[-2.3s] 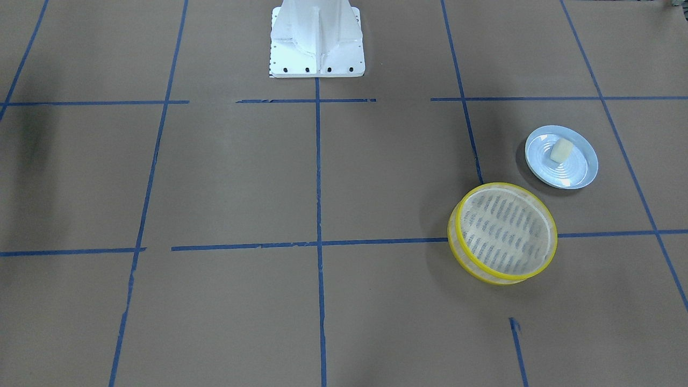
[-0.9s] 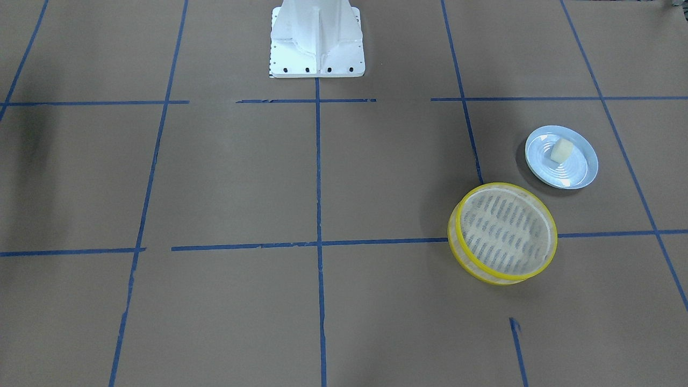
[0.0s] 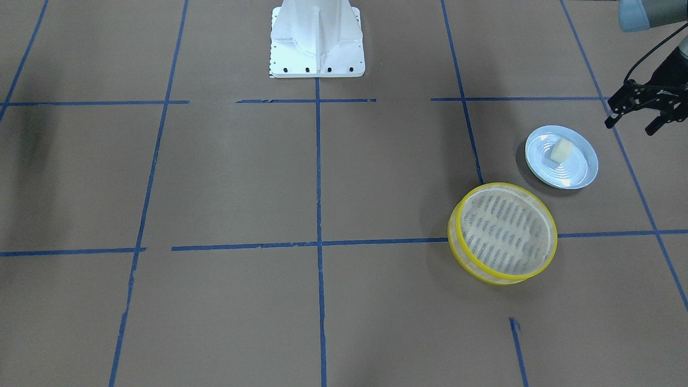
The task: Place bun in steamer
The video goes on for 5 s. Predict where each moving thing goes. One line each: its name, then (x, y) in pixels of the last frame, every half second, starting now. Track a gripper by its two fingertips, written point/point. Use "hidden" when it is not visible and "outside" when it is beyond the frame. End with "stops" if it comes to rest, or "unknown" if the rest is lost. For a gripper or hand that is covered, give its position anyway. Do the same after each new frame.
robot's left gripper: (635, 136)/(599, 129) (607, 143)/(574, 137) (590, 155)/(557, 149) (581, 155)/(548, 149) (579, 153)/(546, 147) (577, 152)/(546, 147) (573, 153)/(547, 148) (571, 152)/(549, 149) (567, 152)/(552, 150) stops

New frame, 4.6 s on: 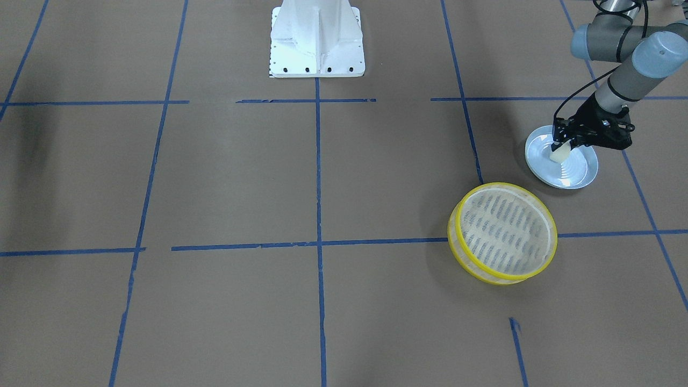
white bun: (561, 152) (568, 148) (574, 145) (576, 149) (570, 169) (520, 203) (506, 212) (498, 218) (495, 219) stops
robot's left gripper: (565, 151)/(554, 149) (564, 147)/(553, 145) (564, 131)/(552, 130) (590, 151)/(575, 149) (575, 166)/(560, 165) (523, 197)/(510, 196) (514, 215)/(503, 214) (503, 220)/(492, 219) (500, 220)/(488, 219) (507, 218)/(480, 218) (512, 216)/(475, 216)

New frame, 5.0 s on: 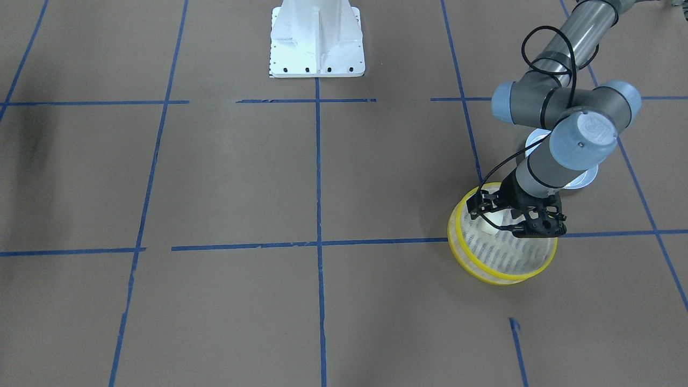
robot's left gripper: (512, 216)/(475, 216) (551, 205)/(508, 202) (679, 196)/(623, 186) outside outside outside outside stops

